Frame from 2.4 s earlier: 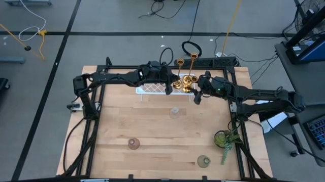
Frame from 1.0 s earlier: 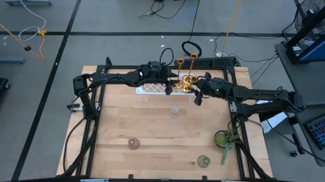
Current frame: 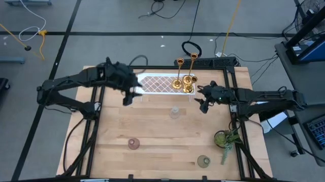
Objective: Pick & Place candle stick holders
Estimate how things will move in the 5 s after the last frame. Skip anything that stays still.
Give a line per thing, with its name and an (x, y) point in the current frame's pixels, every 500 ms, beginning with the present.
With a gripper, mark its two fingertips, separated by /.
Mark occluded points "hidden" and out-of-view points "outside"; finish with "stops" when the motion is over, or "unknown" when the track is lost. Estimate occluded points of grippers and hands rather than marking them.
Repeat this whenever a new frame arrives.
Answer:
pink glass candle holder: (134, 144) (134, 144) (134, 144) (134, 144) (135, 143) (136, 142) (138, 140) (139, 140) (140, 137) (144, 126) (147, 106)
robot's left gripper: (142, 87)/(142, 95) (135, 112)/(134, 120) (132, 128)/(130, 136) (130, 136)/(126, 144) (133, 137)/(129, 144) (136, 136)/(133, 144) (141, 134)/(140, 142) (142, 135)/(140, 142) (141, 135)/(140, 141) (146, 125)/(146, 130) (147, 98)/(149, 103)
robot's right gripper: (194, 98)/(198, 92) (192, 109)/(194, 102) (189, 111)/(190, 104) stops

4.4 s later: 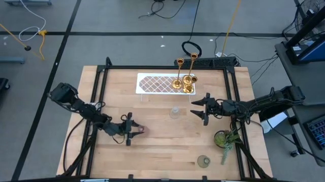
pink glass candle holder: (143, 131) (148, 109) (146, 97) (145, 86) (143, 82) stops
robot's left gripper: (144, 128)/(144, 132) (148, 105)/(149, 110) (148, 81)/(150, 85) (145, 77)/(149, 81) (144, 74)/(149, 80) (142, 72)/(147, 79) (138, 72)/(143, 79) (140, 89)/(143, 98) (141, 99)/(142, 109) (146, 104)/(147, 113) (146, 103)/(148, 113)
robot's right gripper: (190, 110)/(191, 103) (190, 110)/(191, 103) (190, 111)/(191, 103) (190, 111)/(191, 104) (190, 111)/(191, 104) (187, 117)/(187, 109) (178, 120)/(178, 113) (175, 117)/(178, 110) (177, 116)/(180, 109) (176, 114)/(179, 107) (169, 113)/(172, 107)

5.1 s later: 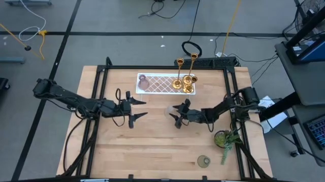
clear glass candle holder: (170, 112) (166, 112) (164, 113) (163, 115) (162, 115) (162, 114) (162, 112) (163, 101) (163, 89) stops
robot's right gripper: (169, 113)/(172, 107) (164, 112)/(166, 107) (164, 111)/(165, 108) (163, 117)/(165, 113) (158, 118)/(161, 109) (159, 114)/(161, 109) (157, 114)/(159, 109) (159, 99)/(161, 94) (160, 84)/(163, 80) (157, 88)/(159, 84) (156, 86)/(159, 82)

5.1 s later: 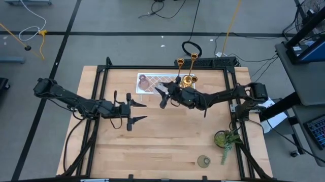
robot's left gripper: (147, 106)/(147, 116) (147, 106)/(147, 116) (147, 106)/(147, 116) (147, 106)/(147, 116) (147, 106)/(147, 116) (147, 106)/(147, 116) (146, 103)/(147, 113) (152, 94)/(155, 103) (166, 89)/(168, 92) (164, 80)/(164, 80) (162, 79)/(163, 79)
robot's right gripper: (156, 87)/(158, 83) (153, 86)/(156, 82) (154, 81)/(157, 77) (153, 83)/(156, 78) (153, 82)/(158, 76) (152, 84)/(157, 77) (156, 100)/(159, 91) (179, 109)/(181, 102) (188, 107)/(189, 100) stops

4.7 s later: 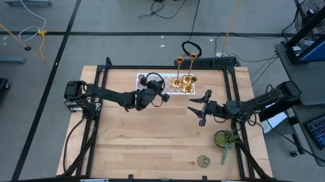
green glass candle holder: (204, 161) (204, 161) (204, 161) (204, 161) (204, 161) (204, 161) (204, 161) (204, 161) (203, 161) (197, 155) (184, 139)
robot's left gripper: (163, 80)/(163, 80) (164, 81)/(164, 81) (162, 82)/(163, 83) (159, 81)/(160, 82) (160, 82)/(161, 83) (164, 90)/(165, 91) (165, 99)/(167, 106) (166, 101)/(168, 108) (167, 101)/(169, 107) (167, 101)/(169, 107) (161, 103)/(163, 110)
robot's right gripper: (188, 107)/(189, 100) (188, 107)/(189, 100) (188, 107)/(189, 100) (188, 107)/(189, 100) (187, 109)/(189, 102) (189, 127)/(187, 120) (204, 149)/(197, 142) (211, 167)/(202, 160) (207, 168)/(199, 161) (197, 160)/(193, 155) (182, 144)/(179, 138)

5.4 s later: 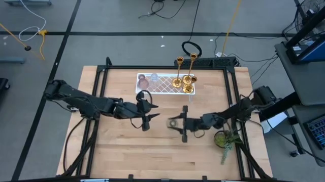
green glass candle holder: (172, 124) (172, 121) (172, 119) (172, 119) (172, 119) (174, 118) (176, 117) stops
robot's left gripper: (158, 106)/(160, 113) (159, 112)/(161, 118) (159, 113)/(161, 119) (159, 113)/(161, 119) (159, 113)/(161, 119) (171, 117)/(173, 122) (174, 112)/(176, 117) (176, 111)/(179, 116) (178, 108)/(180, 116) (178, 110)/(179, 114) (178, 113)/(179, 117)
robot's right gripper: (168, 126)/(168, 120) (165, 118)/(166, 112) (168, 118)/(169, 113) (168, 116)/(169, 111) (167, 118)/(168, 110) (181, 124)/(180, 115) (186, 127)/(186, 118) (185, 120)/(187, 113) (184, 119)/(185, 113) (184, 122)/(185, 115) (184, 122)/(185, 115)

